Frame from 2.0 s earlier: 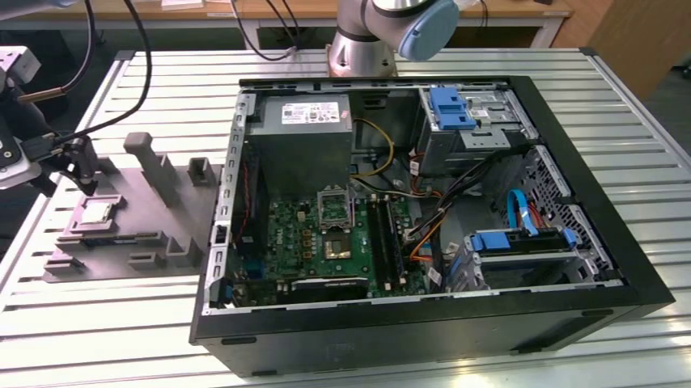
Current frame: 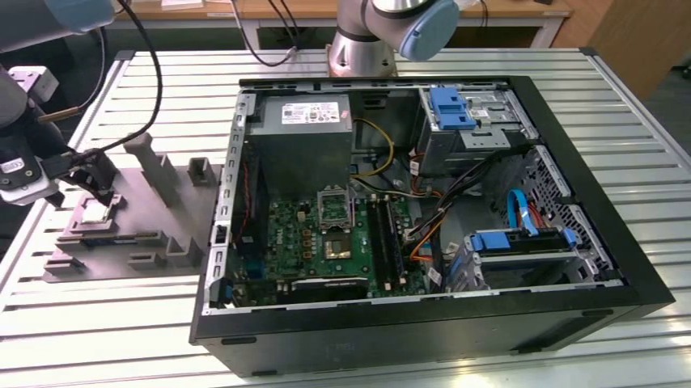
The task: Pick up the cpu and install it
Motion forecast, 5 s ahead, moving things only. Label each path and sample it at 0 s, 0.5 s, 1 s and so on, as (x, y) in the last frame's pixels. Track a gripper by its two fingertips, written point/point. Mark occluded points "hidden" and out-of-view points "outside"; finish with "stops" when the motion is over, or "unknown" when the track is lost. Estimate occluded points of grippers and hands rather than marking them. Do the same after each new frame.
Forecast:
gripper: (110, 206)/(67, 208) (112, 208)/(70, 210) (113, 208)/(70, 210) (113, 209)/(70, 210) (113, 209)/(71, 211) (115, 210)/(73, 211) (116, 212)/(74, 213) (116, 212)/(75, 213) (116, 214)/(75, 215) stops

